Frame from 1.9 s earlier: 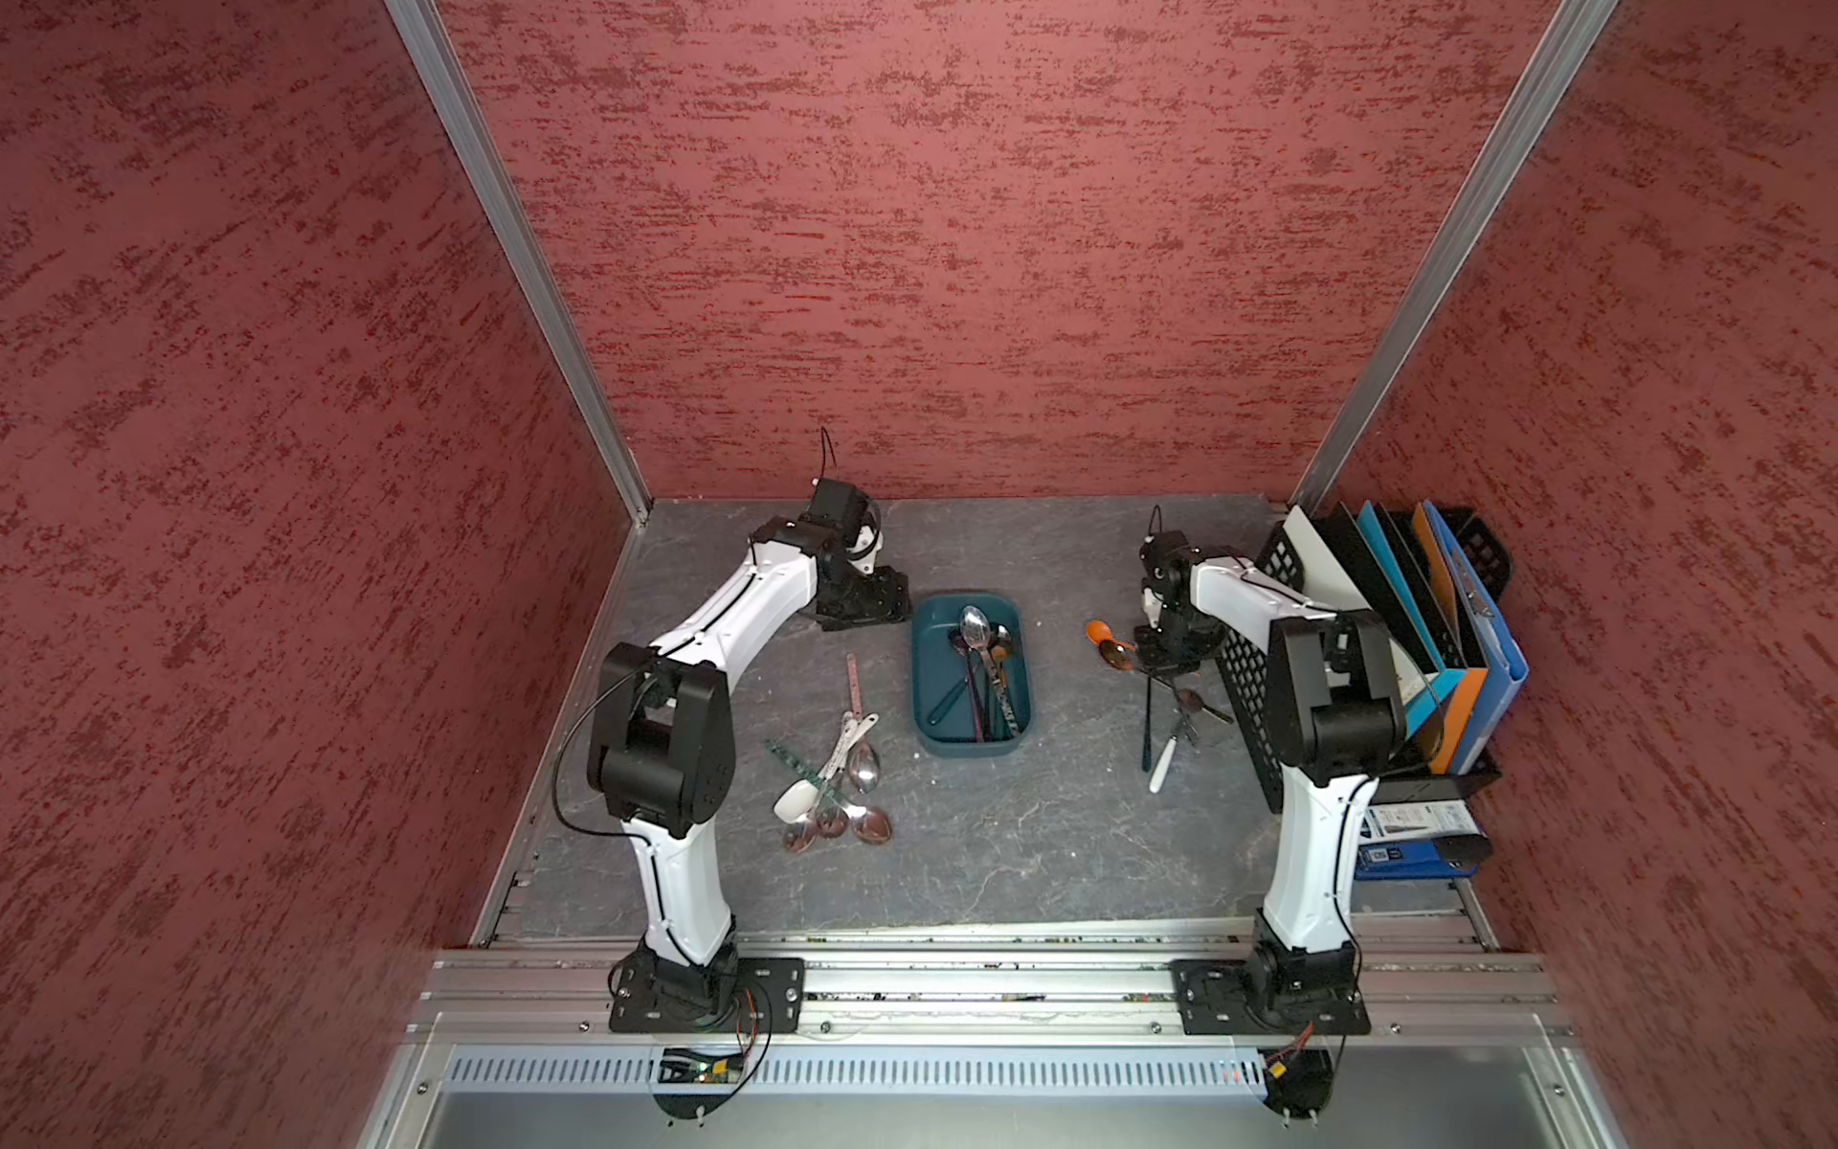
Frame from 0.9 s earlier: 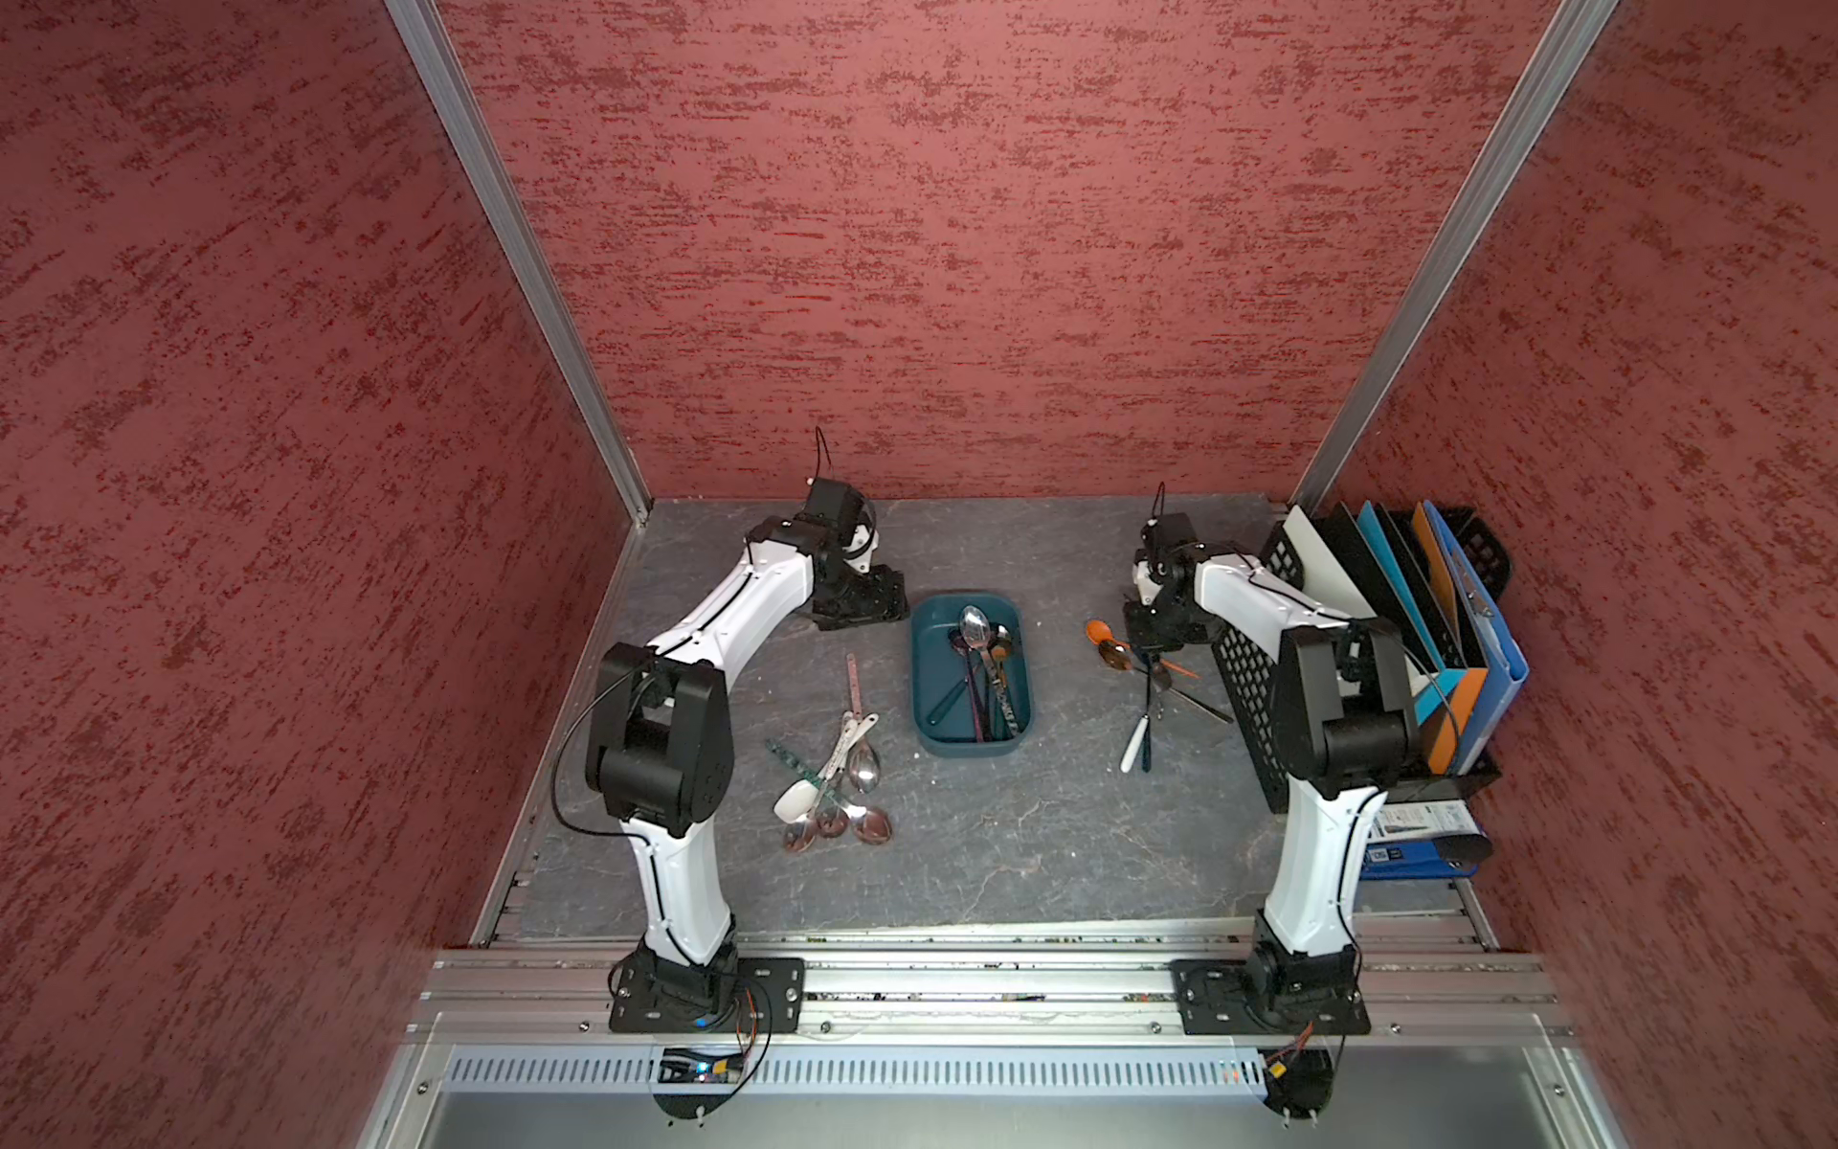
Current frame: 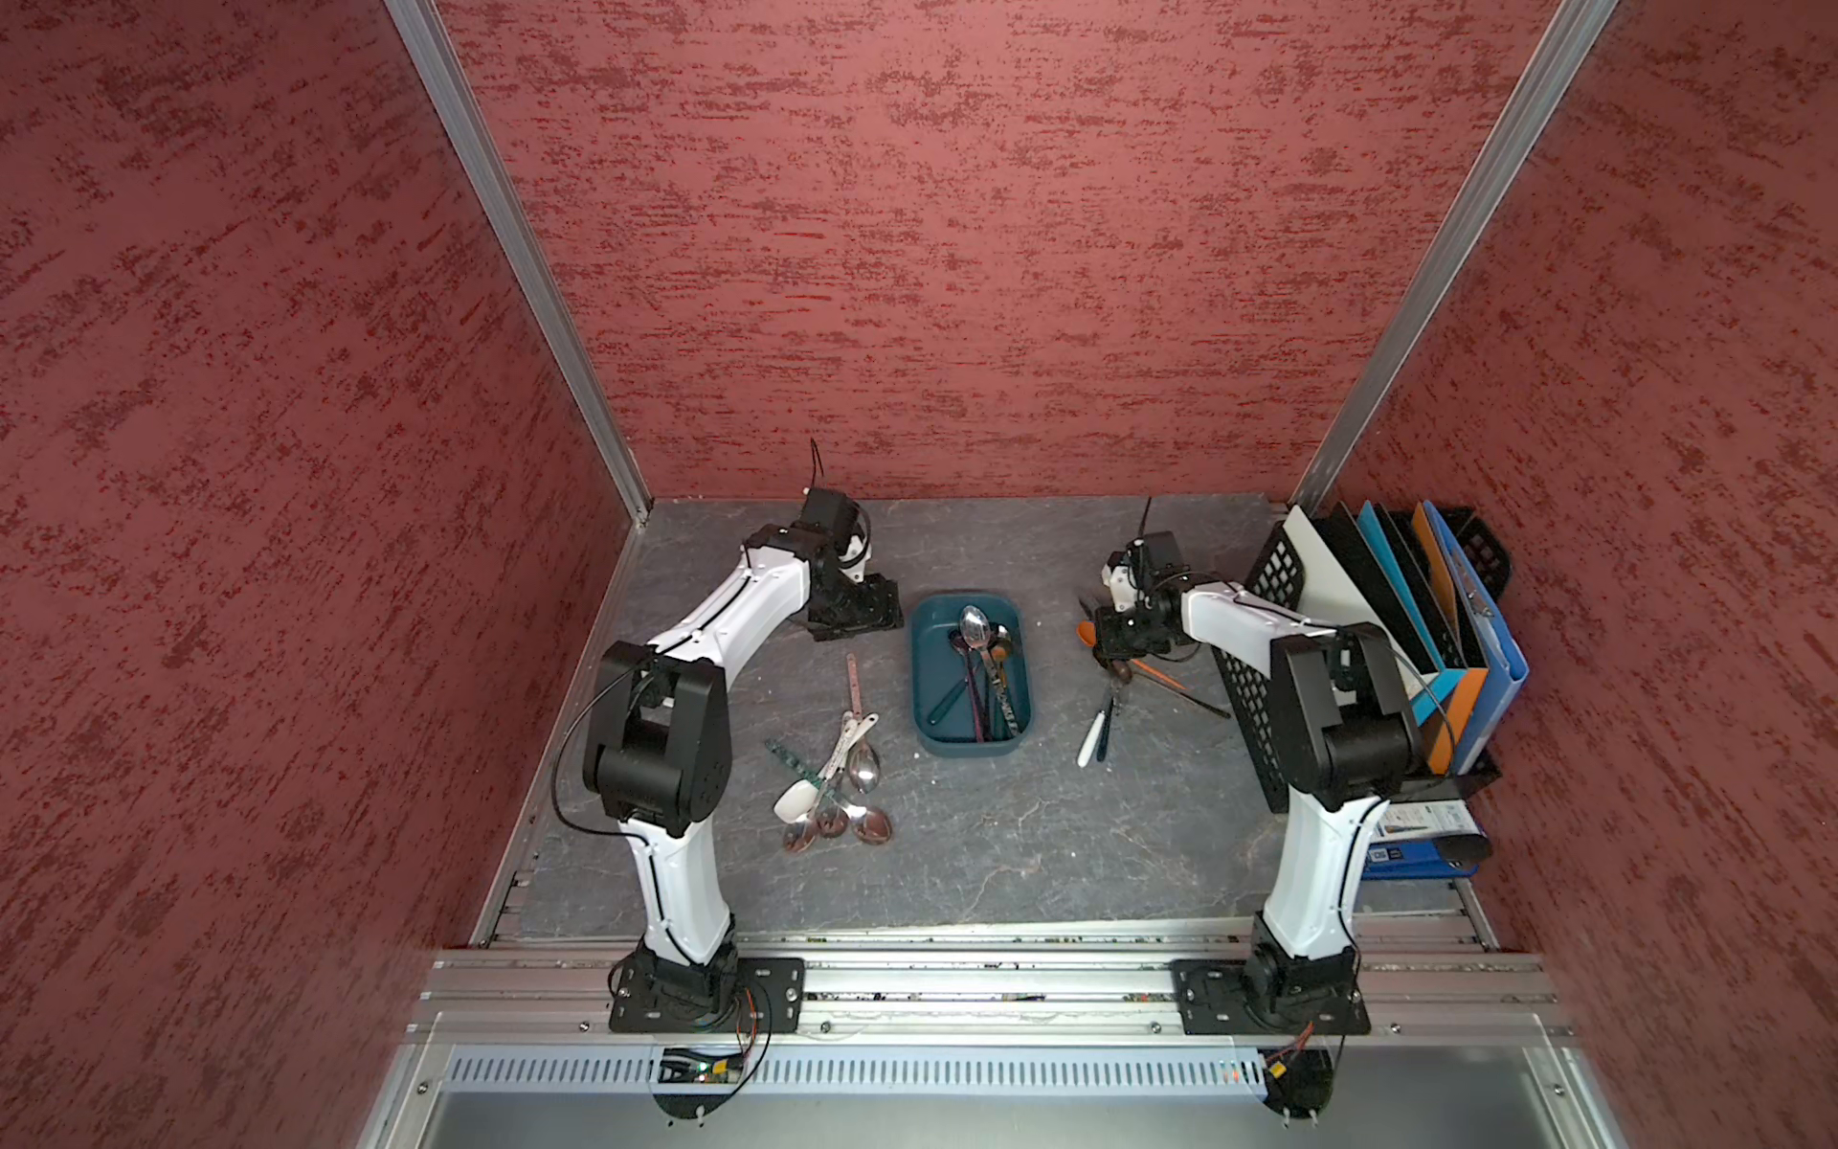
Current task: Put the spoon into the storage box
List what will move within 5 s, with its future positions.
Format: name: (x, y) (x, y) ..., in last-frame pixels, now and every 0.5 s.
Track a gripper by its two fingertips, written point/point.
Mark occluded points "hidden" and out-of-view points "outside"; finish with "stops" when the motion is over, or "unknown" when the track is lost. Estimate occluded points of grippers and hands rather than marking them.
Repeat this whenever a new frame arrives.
white-handled spoon: (1097, 724) (1075, 721) (1077, 707) (1095, 701) (1105, 702) (1110, 700) (1106, 697) (1098, 693) (1084, 685) (1063, 688) (1056, 719)
silver metal spoon: (1111, 646) (1096, 634) (1103, 618) (1121, 634) (1133, 654) (1146, 675) (1146, 675) (1140, 669) (1114, 641) (1078, 612) (1060, 608)
robot's left gripper: (855, 631)/(902, 623) (855, 634)/(901, 625) (855, 632)/(901, 623) (855, 632)/(901, 623) (857, 637)/(903, 629) (857, 638)/(903, 630) (854, 647)/(900, 639) (854, 646)/(899, 638) (921, 658)/(965, 671) (924, 663)/(967, 680) (900, 655)/(945, 668)
robot's right gripper: (1098, 646)/(1099, 646) (1075, 643)/(1076, 643) (1088, 628)/(1089, 628) (1116, 639)/(1117, 639) (1133, 665)/(1134, 664) (1150, 672)/(1151, 671) (1151, 667)/(1152, 667) (1139, 654)/(1140, 654) (1122, 647)/(1123, 646) (1070, 626)/(1071, 626) (1072, 630)/(1073, 630)

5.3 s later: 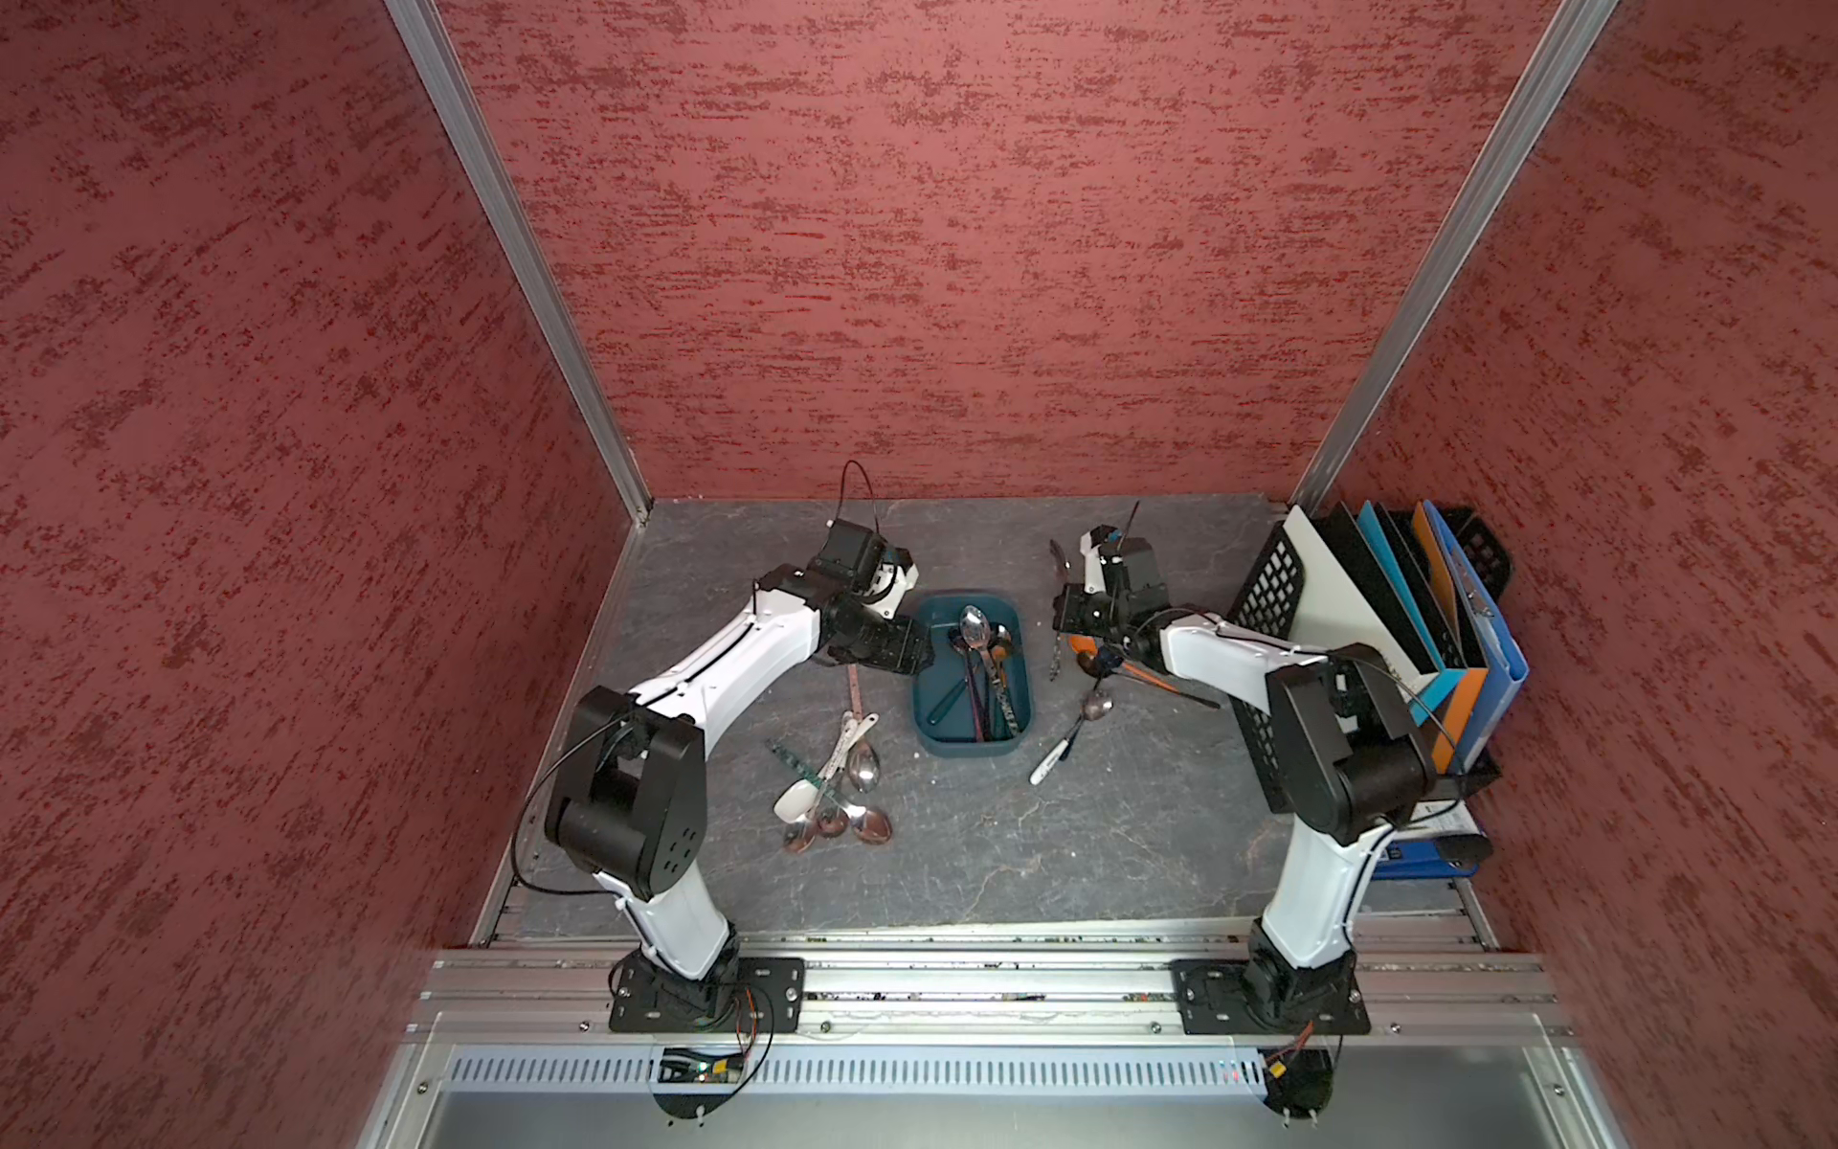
long bronze spoon: (1149, 681) (1149, 681) (1149, 681) (1149, 681) (1149, 681) (1149, 681) (1147, 681) (1136, 680) (1117, 677) stops
silver metal spoon: (1057, 603) (1028, 610) (1005, 645) (989, 670) stops
robot's left gripper: (884, 652)/(931, 660) (845, 653)/(893, 650) stops
robot's right gripper: (1055, 603)/(1056, 604) (1018, 610)/(1019, 610) (997, 630)/(998, 630) (988, 671)/(990, 672) (999, 664)/(1016, 666) (1070, 701)/(1092, 707) (1061, 729)/(1084, 735) (1064, 735)/(1078, 739) (1070, 737)/(1075, 738) stops

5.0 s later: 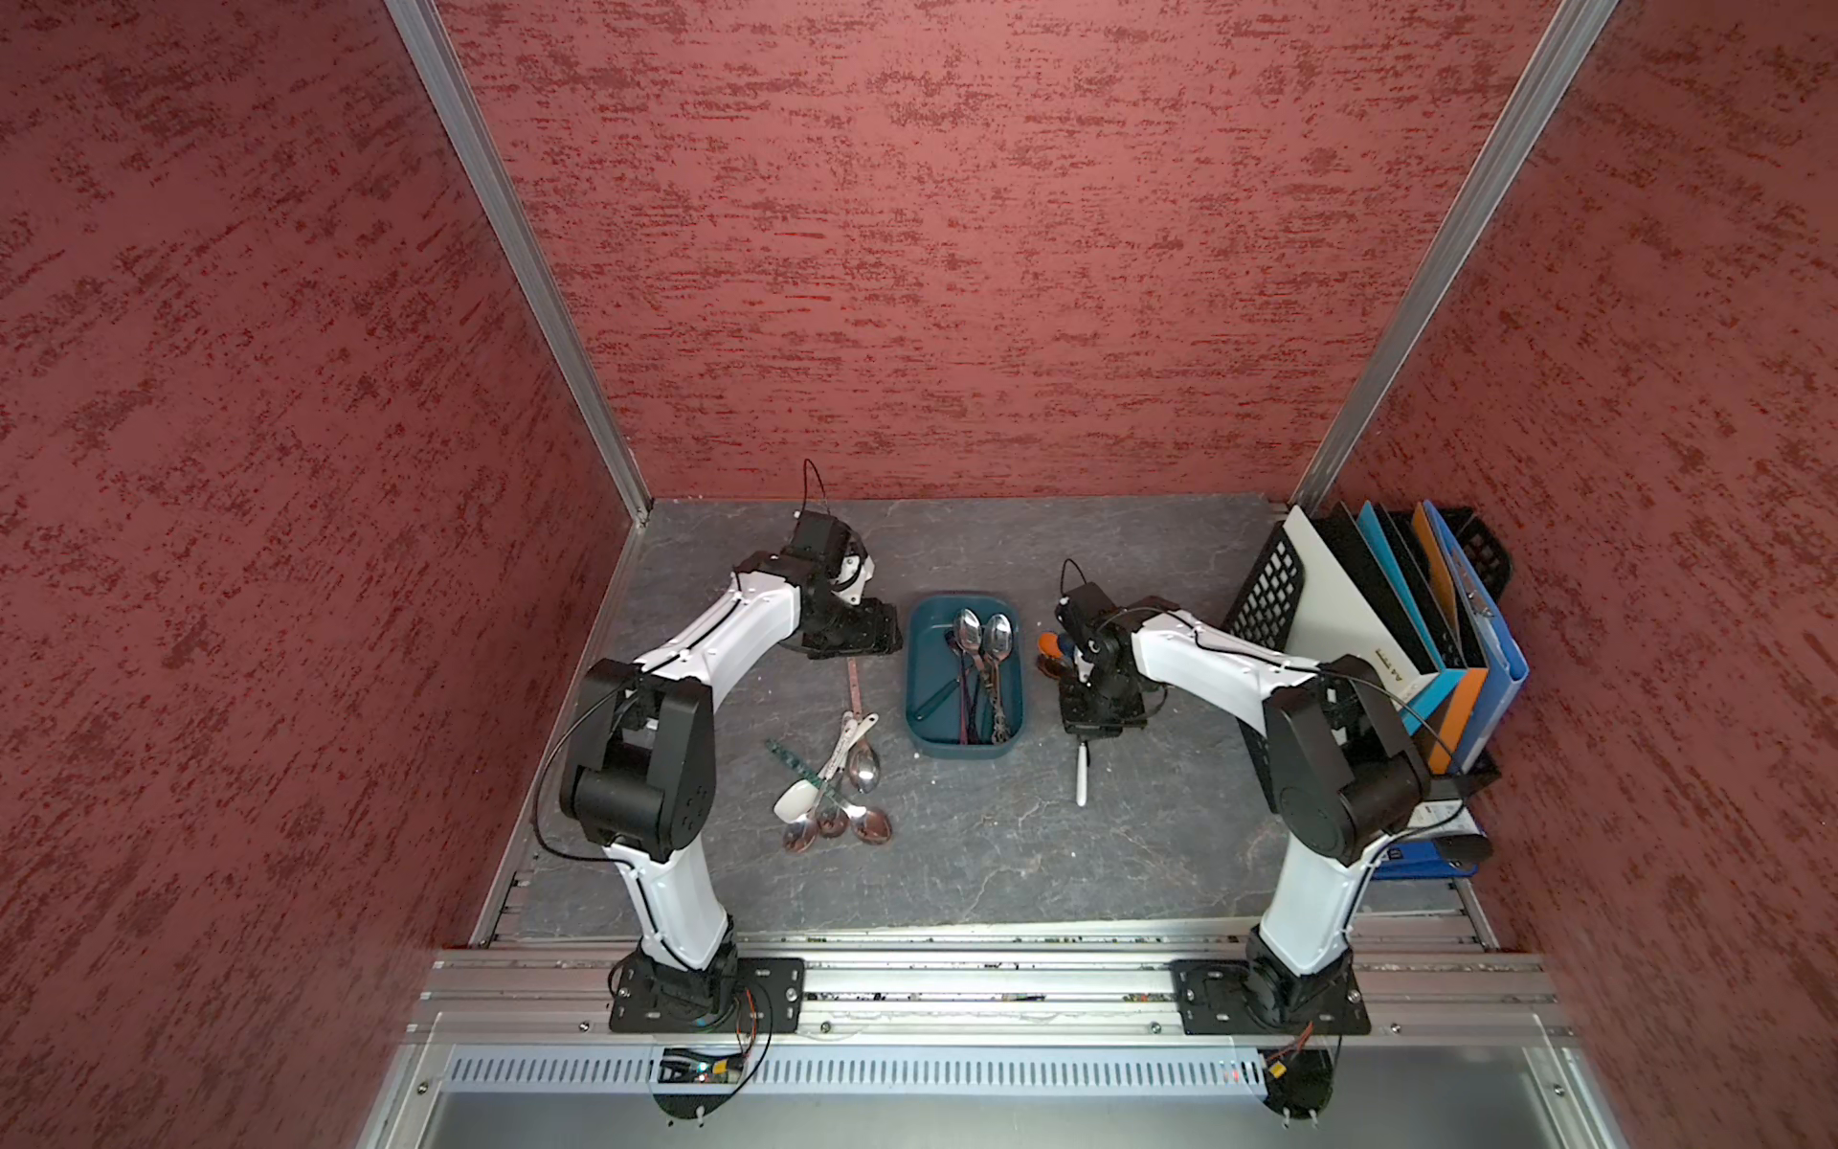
white-handled spoon: (1083, 753) (1094, 776) (1090, 775) (1085, 771) (1084, 773) (1086, 758) (1022, 649) (982, 684) stops
dark blue spoon: (1086, 698) (1086, 698) (1084, 699) (1079, 702) (1053, 704) (1037, 704) stops
robot's right gripper: (1083, 737)/(1087, 737) (1088, 760)/(1107, 760) (1095, 792)/(1117, 794) (1082, 780)/(1103, 782) (1078, 791)/(1087, 792) (1080, 772)/(1088, 772) (1020, 664)/(1027, 664) (981, 700)/(988, 700) (978, 708)/(997, 706) (1037, 657)/(1059, 661) (1035, 684)/(1057, 690)

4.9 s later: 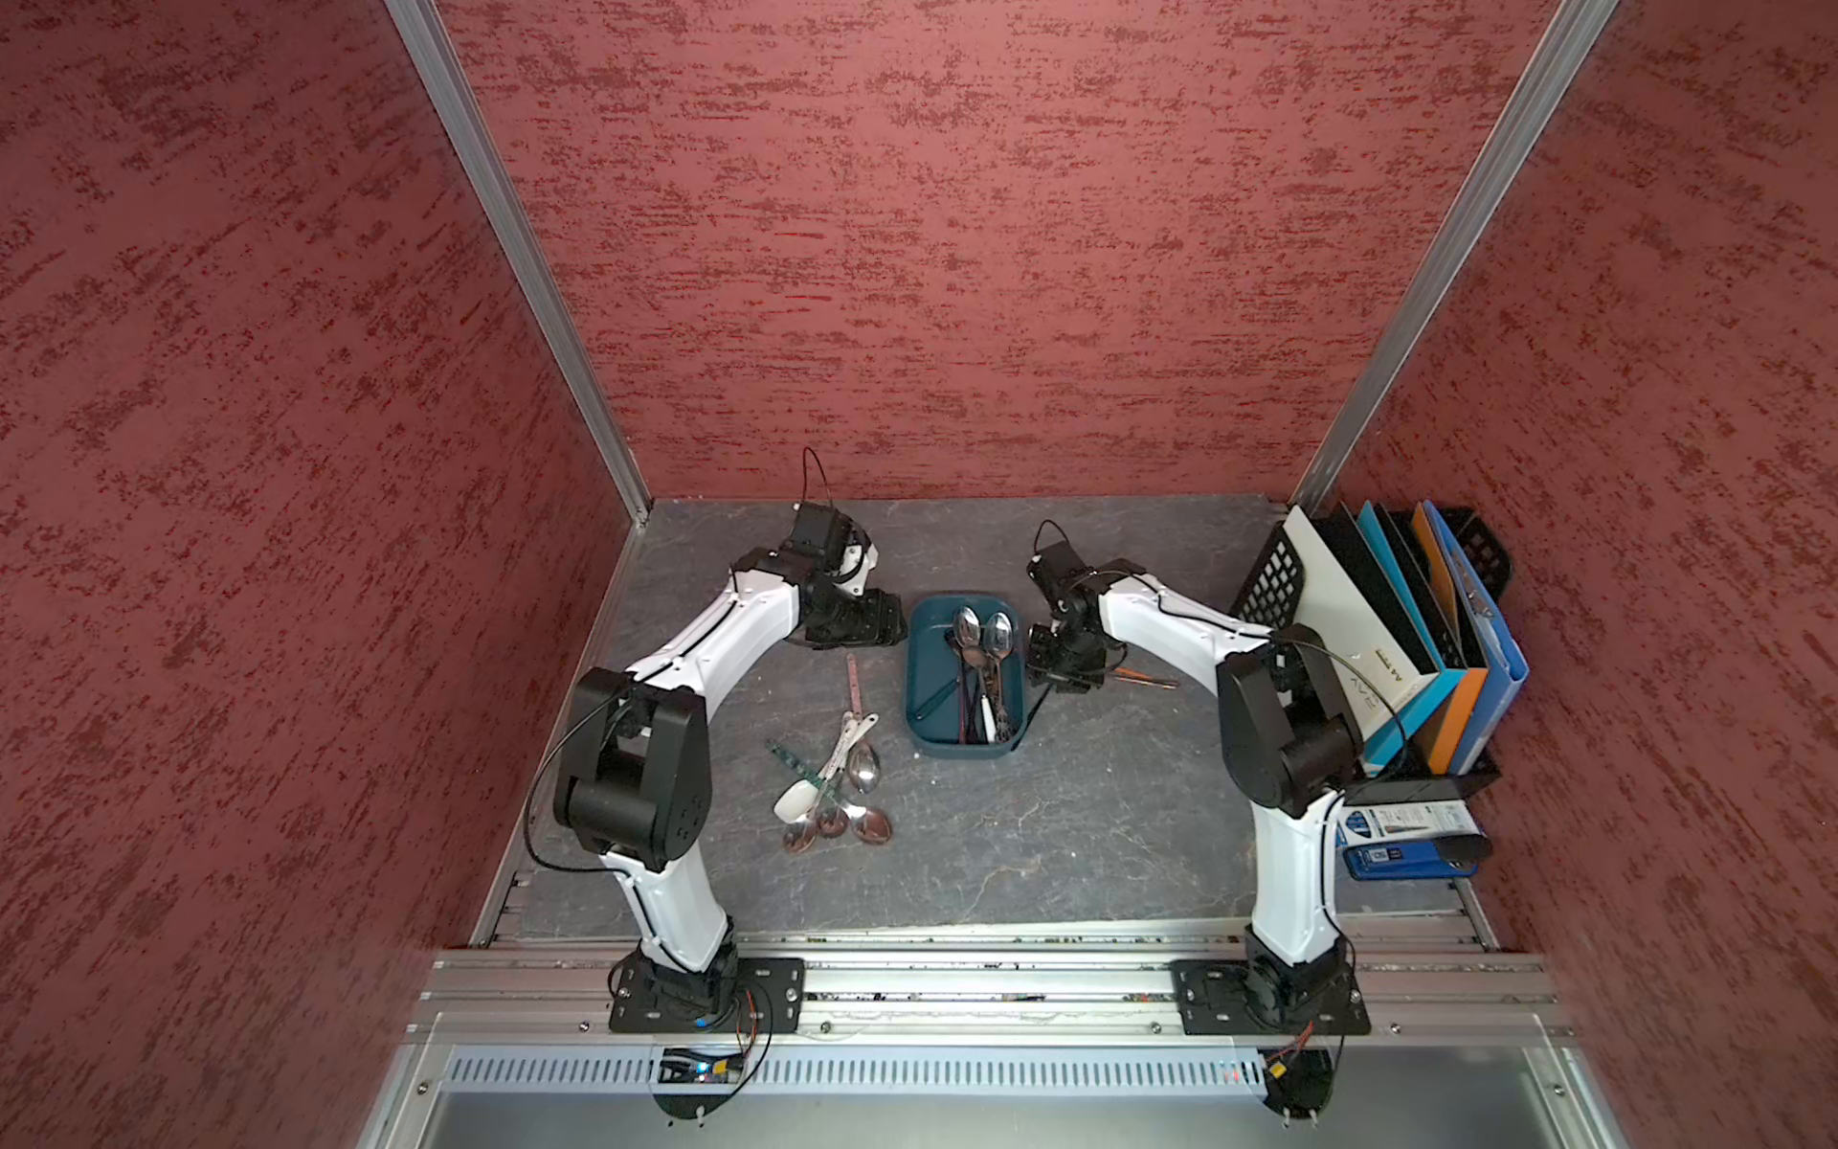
dark blue spoon: (1037, 704) (1039, 704) (1054, 710) (1071, 705) (1031, 676) (988, 668) (976, 683) stops
robot's left gripper: (859, 637)/(906, 634) (861, 639)/(908, 637) (860, 639)/(908, 637) (856, 634)/(902, 626) (840, 645)/(883, 627) (829, 666)/(871, 645) (831, 665)/(874, 647) (846, 638)/(891, 626) (859, 620)/(905, 610) stops
robot's right gripper: (1036, 683)/(1058, 689) (1042, 688)/(1060, 692) (1059, 695)/(1062, 695) (1073, 690)/(1076, 690) (1058, 637)/(1060, 638) (989, 656)/(991, 656) (984, 671)/(997, 671) (1011, 658)/(1030, 649) (1059, 672)/(1074, 655) (1072, 669)/(1086, 653) (1075, 681)/(1089, 667)

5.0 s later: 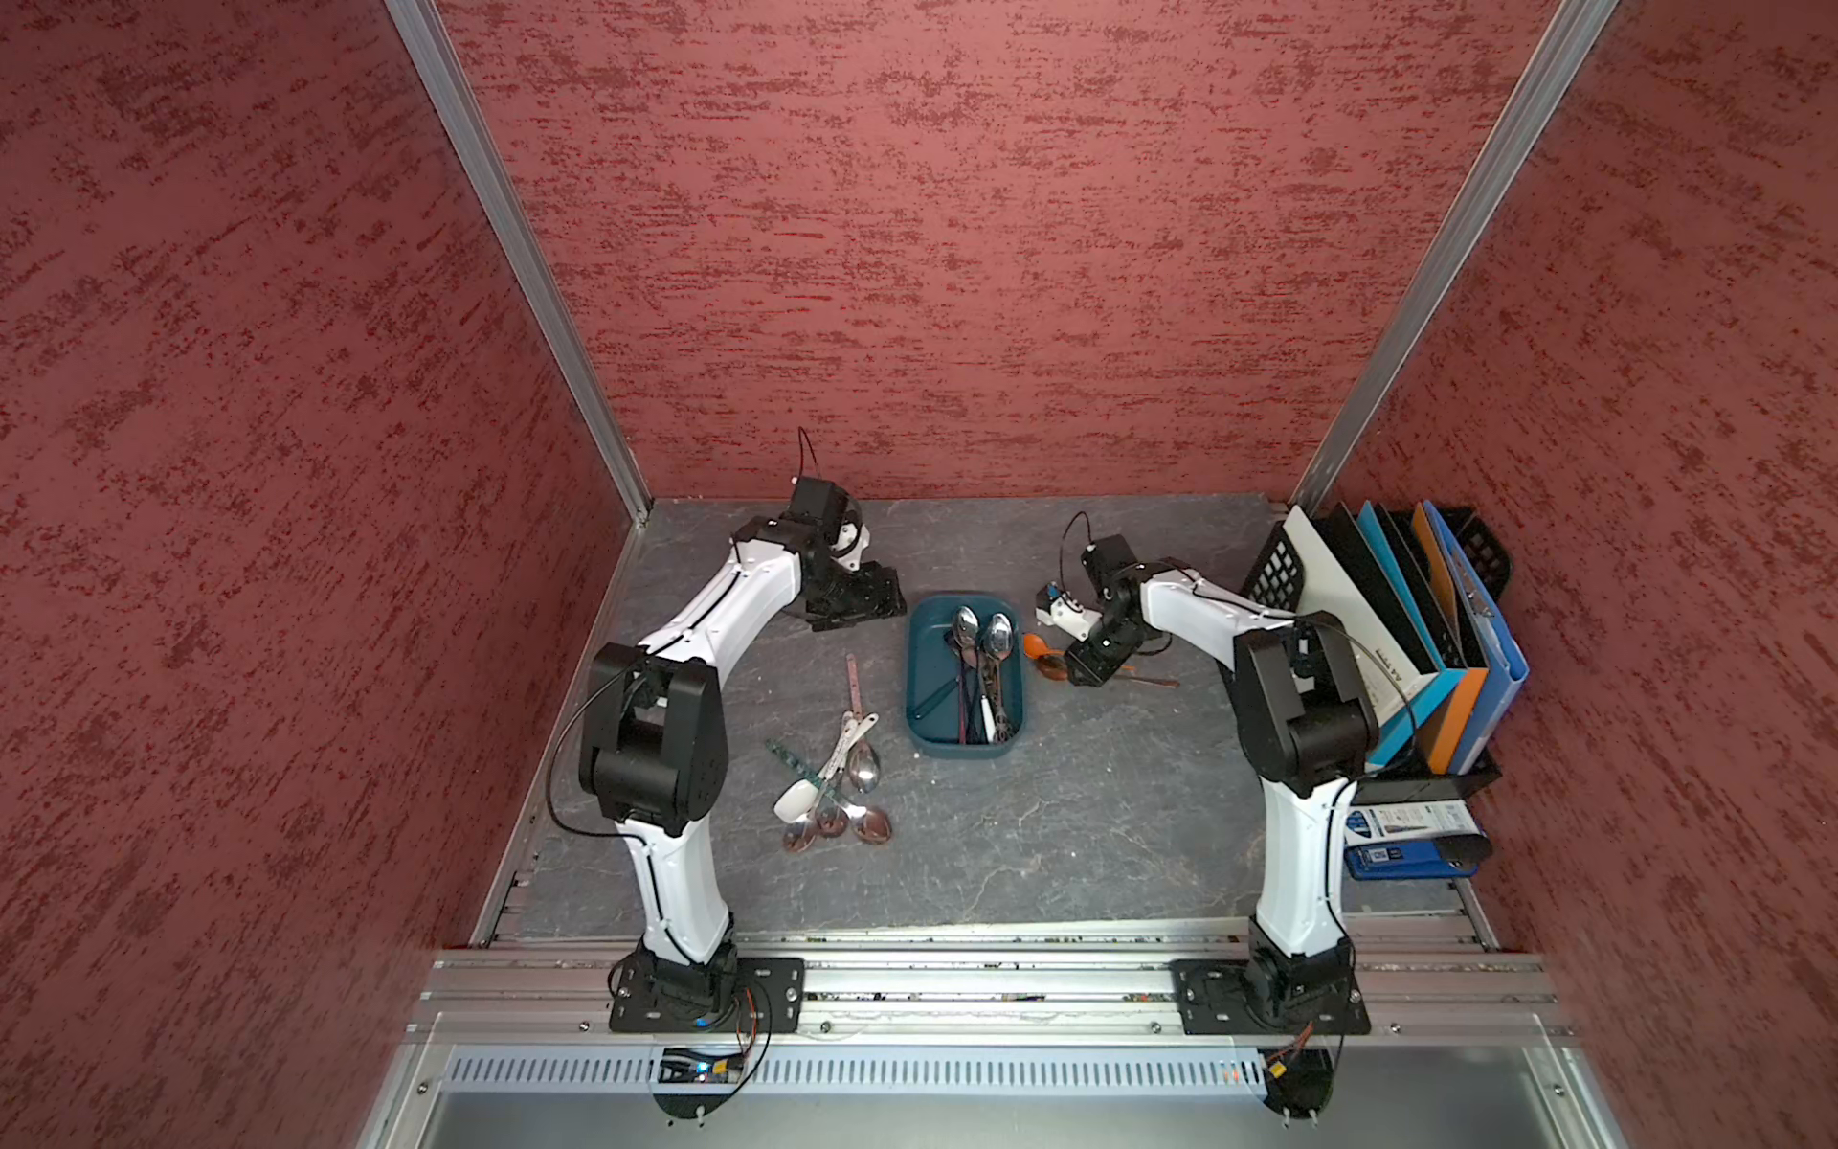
long bronze spoon: (1108, 675) (1108, 681) (1111, 703) (1110, 730) (1094, 723) (1044, 672) (980, 662) (970, 671) stops
robot's left gripper: (857, 620)/(905, 610) (858, 611)/(905, 602) (849, 618)/(896, 607) (851, 624)/(896, 613) (835, 618)/(881, 605) (831, 637)/(876, 624) stops
robot's right gripper: (1075, 681)/(1089, 667) (1085, 687)/(1095, 679) (1093, 699)/(1096, 697) (1092, 717)/(1093, 716) (1089, 718)/(1090, 718) (1033, 646)/(1034, 646) (971, 638)/(973, 638) (960, 653)/(961, 654) (953, 658)/(966, 658) (984, 630)/(1000, 618) (1049, 637)/(1069, 621)

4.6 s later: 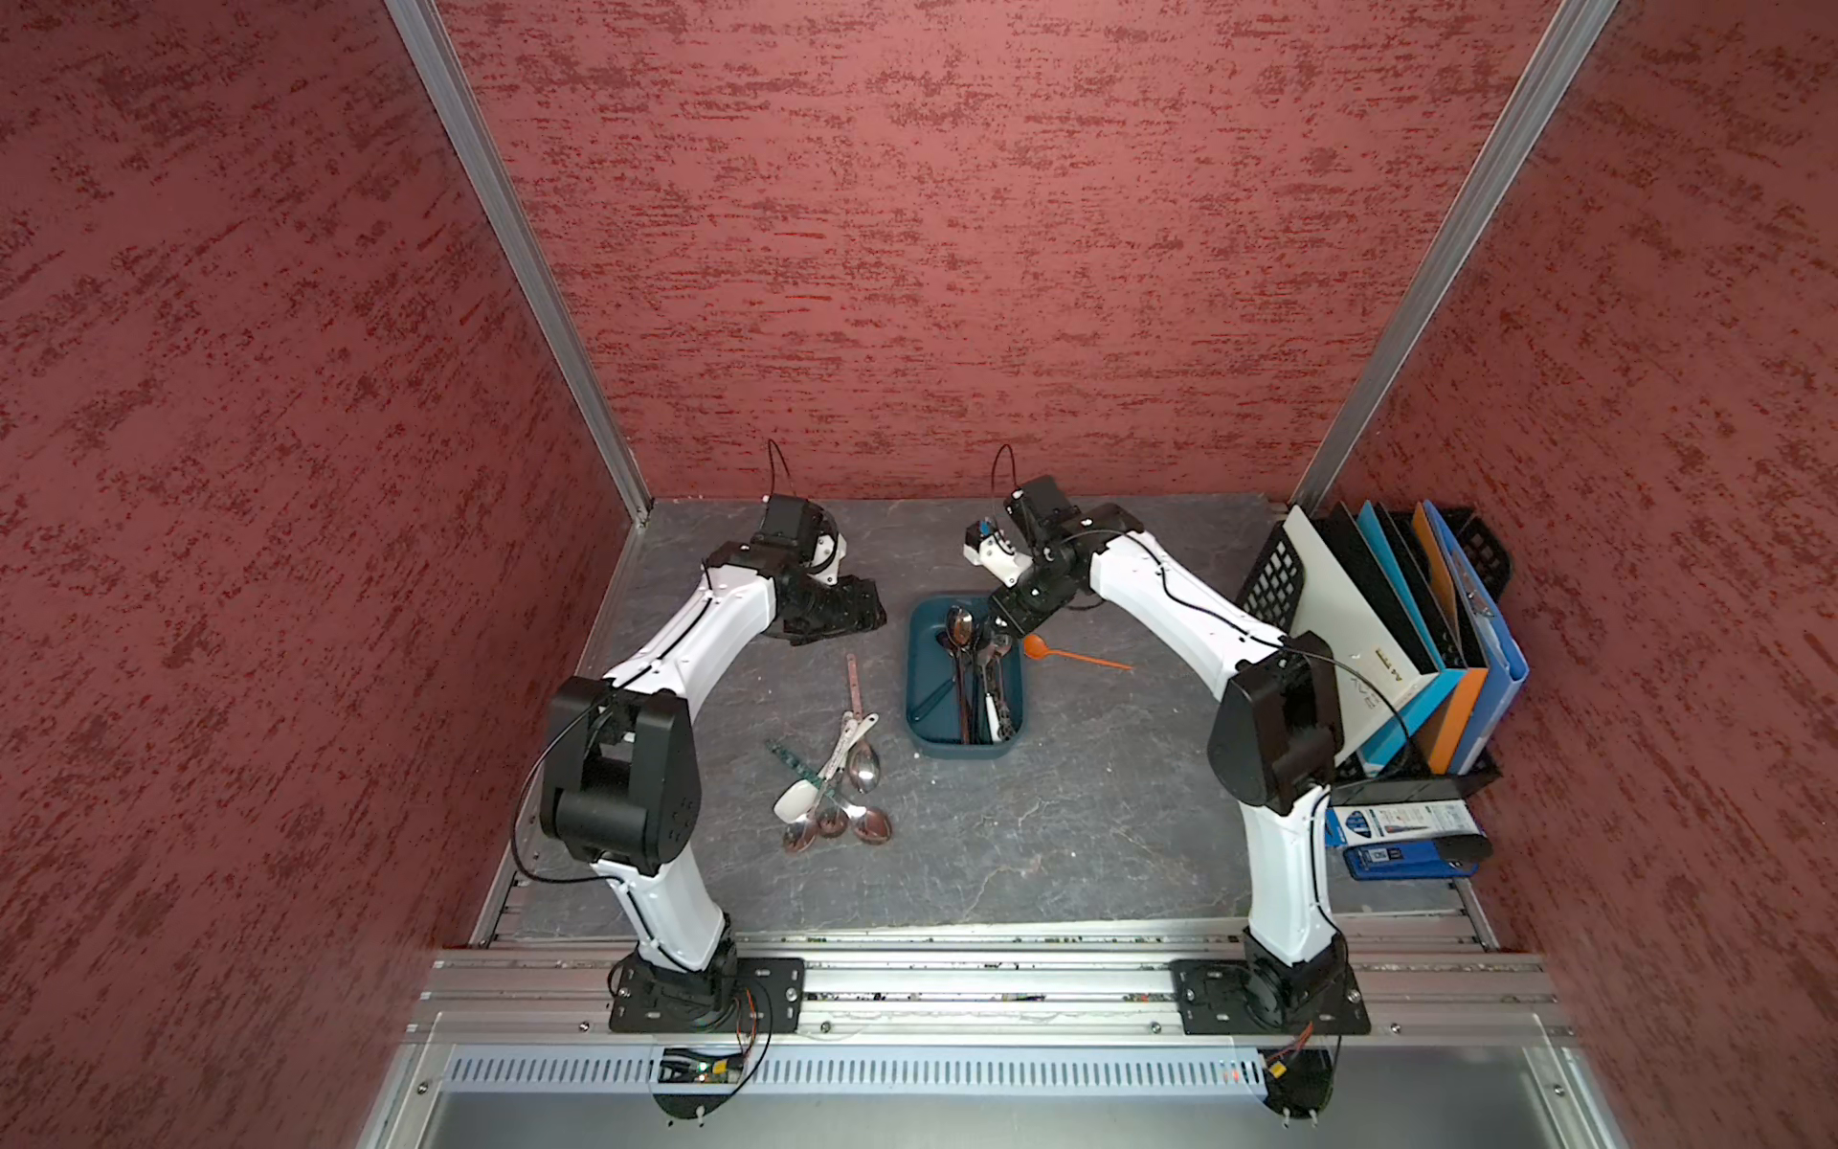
orange plastic spoon: (1077, 655) (1077, 655) (1077, 654) (1077, 653) (1075, 654) (1063, 652) (1051, 649) (988, 669) (982, 678) (975, 673) (968, 674)
robot's left gripper: (835, 630)/(884, 620) (832, 635)/(882, 625) (829, 637)/(879, 627) (832, 637)/(881, 627) (825, 650)/(872, 638) (820, 645)/(867, 632) (807, 642)/(853, 623) (800, 660)/(846, 640) (808, 686)/(857, 673) (822, 733)/(869, 725) (824, 752)/(863, 748)
robot's right gripper: (997, 627)/(1013, 614) (1049, 643)/(1069, 627) (1059, 657)/(1078, 642) (1068, 657)/(1078, 649) (1073, 663)/(1076, 661) (1075, 681)/(1078, 680) (1047, 647)/(1051, 647) (991, 669)/(994, 669) (981, 667)/(994, 668) (991, 644)/(1012, 641) (996, 639)/(1017, 635)

